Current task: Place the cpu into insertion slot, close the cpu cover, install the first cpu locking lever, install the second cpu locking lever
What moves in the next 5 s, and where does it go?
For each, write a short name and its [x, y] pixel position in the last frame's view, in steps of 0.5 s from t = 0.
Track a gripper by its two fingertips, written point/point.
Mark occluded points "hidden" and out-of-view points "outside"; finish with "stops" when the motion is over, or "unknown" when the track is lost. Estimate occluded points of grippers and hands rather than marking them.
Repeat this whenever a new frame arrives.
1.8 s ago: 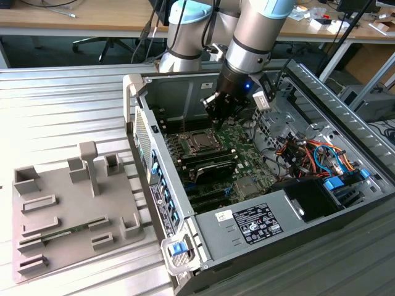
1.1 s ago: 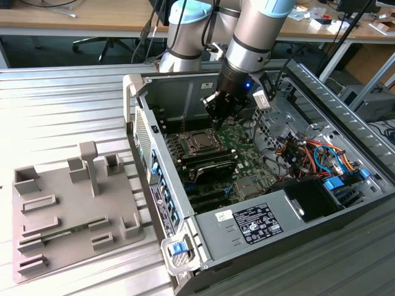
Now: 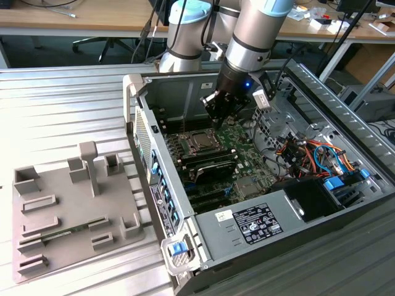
gripper: [218, 124]/[217, 124] [218, 124]/[217, 124] [218, 124]/[217, 124] [218, 123]/[218, 123] [216, 123]/[216, 123] [206, 125]/[205, 125] [203, 125]/[202, 125] [198, 126]/[198, 126] [194, 127]/[194, 127] [192, 126]/[192, 127] [191, 125]/[191, 125]

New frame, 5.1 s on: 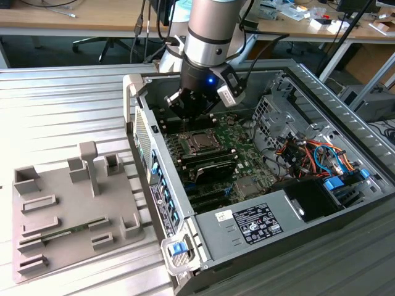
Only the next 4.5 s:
gripper: [191, 125]/[191, 125] [188, 123]/[188, 123] [186, 120]/[186, 120] [184, 117]/[184, 117] [184, 116]/[183, 116] [184, 115]/[184, 115] [185, 115]/[185, 115] [186, 115]/[186, 115] stops

